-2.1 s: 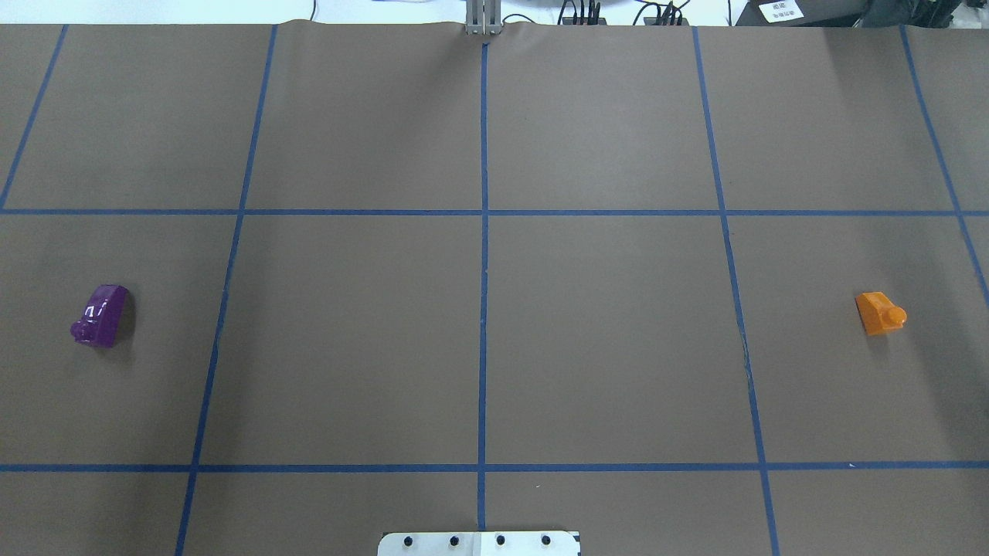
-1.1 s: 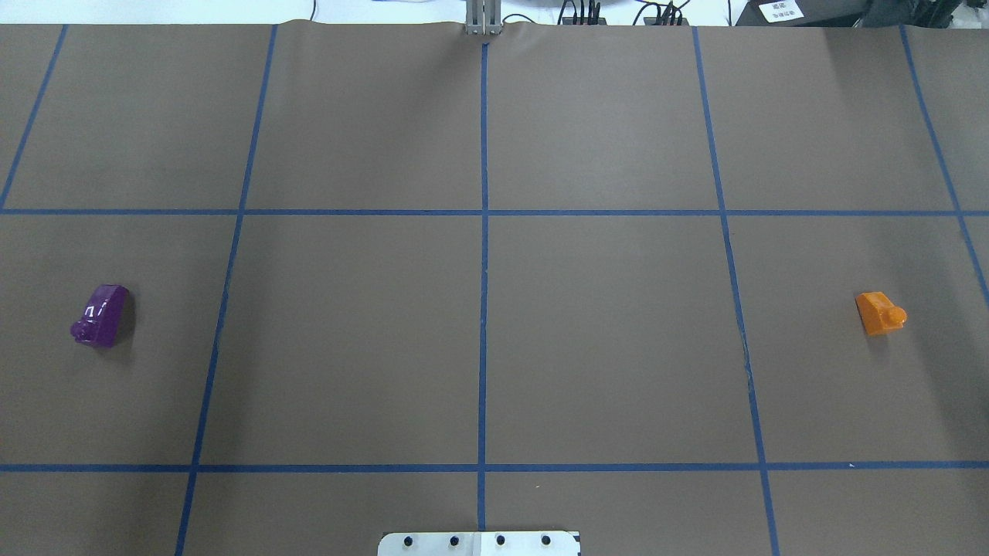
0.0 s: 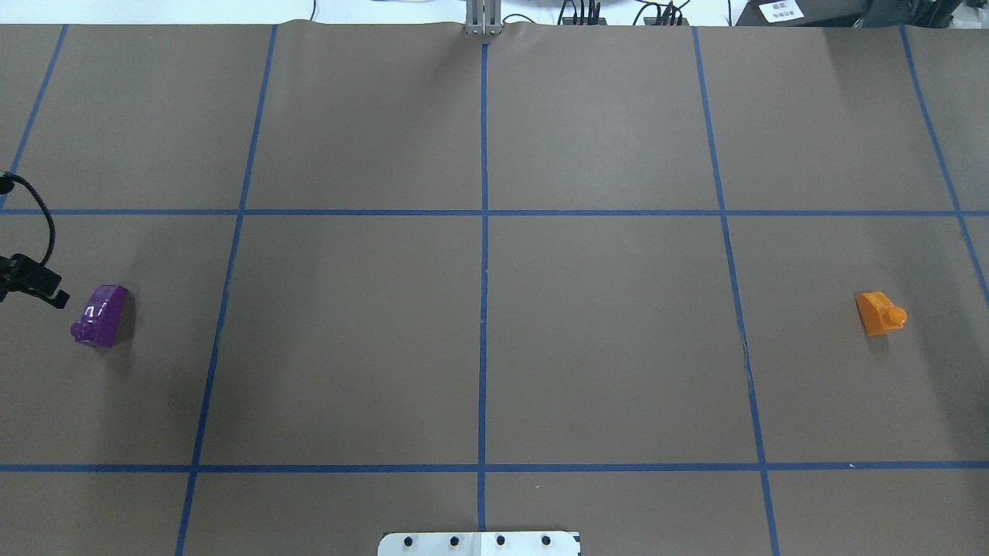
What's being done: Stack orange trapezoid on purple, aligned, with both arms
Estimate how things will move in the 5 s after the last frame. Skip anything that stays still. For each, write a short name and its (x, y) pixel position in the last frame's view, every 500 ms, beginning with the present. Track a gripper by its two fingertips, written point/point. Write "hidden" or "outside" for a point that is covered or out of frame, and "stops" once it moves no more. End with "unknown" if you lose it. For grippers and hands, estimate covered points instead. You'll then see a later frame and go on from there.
purple trapezoid block: (100, 315) (100, 315) (102, 315) (112, 311) (176, 296) (296, 298) (431, 309) (494, 310) (490, 312) stops
robot's left gripper: (1, 297)/(56, 303) (63, 306)/(117, 313) (72, 325)/(121, 331) (93, 335)/(115, 336) (166, 310)/(187, 311) (344, 332)/(367, 334) (464, 322)/(487, 325) (487, 330)/(508, 331) (481, 331)/(503, 332) stops

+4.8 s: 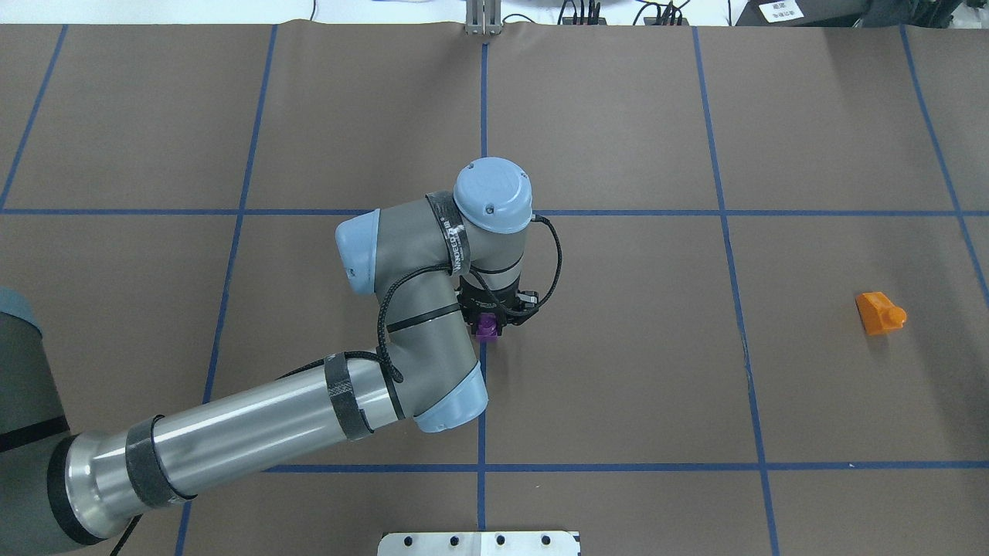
orange trapezoid block: (881, 314) (881, 314) (881, 314) (881, 314) (881, 314) (881, 314) (881, 314) (881, 313) (881, 313) (875, 305) (820, 274)
robot's left gripper: (477, 330)/(498, 331) (476, 328)/(497, 330) (475, 327)/(496, 328) (462, 323)/(511, 325) (457, 293)/(519, 292) (443, 277)/(509, 274) (408, 289)/(474, 285) (401, 288)/(467, 283) (401, 288)/(467, 283) (401, 287)/(467, 282) (368, 293)/(434, 287)
robot's right gripper: outside outside outside outside outside (920, 273)/(974, 270) (875, 290)/(928, 288) (861, 317)/(913, 311) (861, 326)/(909, 319) (863, 323)/(881, 321) (809, 277)/(829, 276)

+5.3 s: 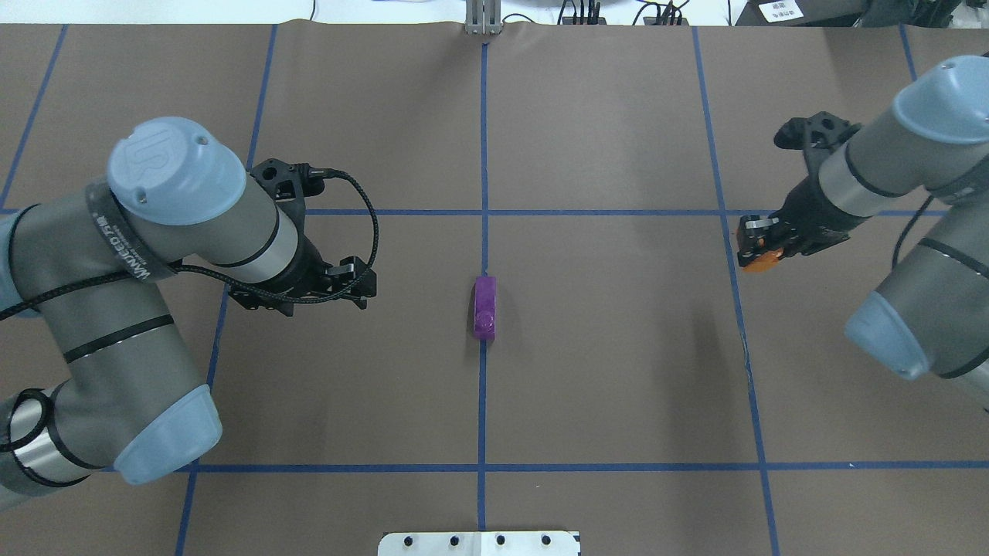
orange trapezoid block: (759, 250) (580, 294) (533, 303) (504, 307) (485, 310) (485, 311) stops
robot's left gripper: (295, 309)/(362, 303) (249, 315)/(316, 305) (227, 312)/(293, 310) stops
robot's right gripper: (724, 264)/(745, 265) (559, 304)/(582, 306) (474, 315)/(498, 317) (468, 315)/(491, 316) (472, 319)/(494, 321) (473, 320)/(495, 321) (476, 323)/(498, 324) stops

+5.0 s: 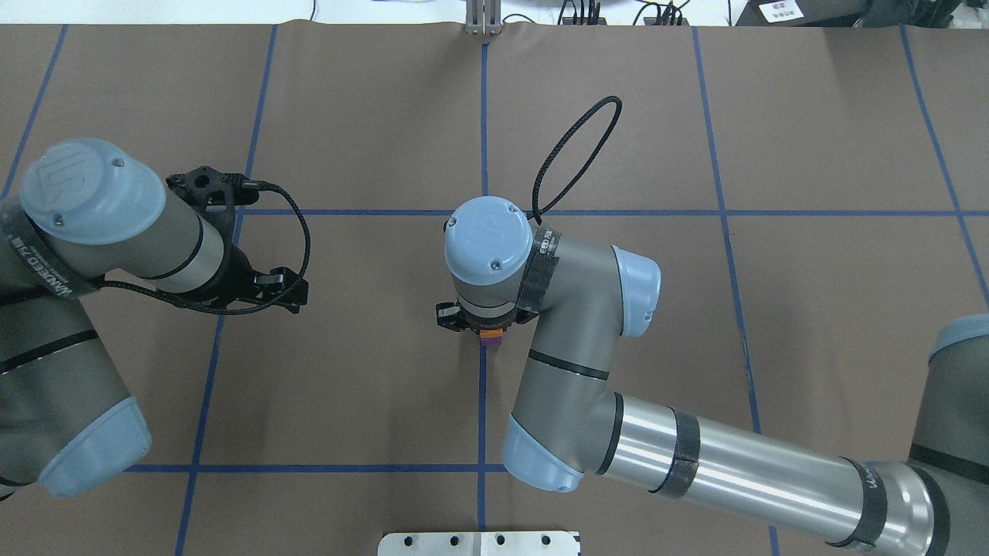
robot's left gripper: (229, 307)/(296, 307) (232, 305)/(299, 304) (233, 305)/(300, 303) (234, 305)/(301, 303) (234, 304)/(301, 303) (220, 284)/(287, 287) (104, 222)/(168, 238) outside outside outside outside
robot's right gripper: (478, 330)/(500, 327) (478, 332)/(499, 328) (477, 336)/(498, 331) (469, 336)/(500, 329) (458, 318)/(519, 306) (591, 251)/(660, 248) (822, 196)/(891, 188) outside outside outside outside

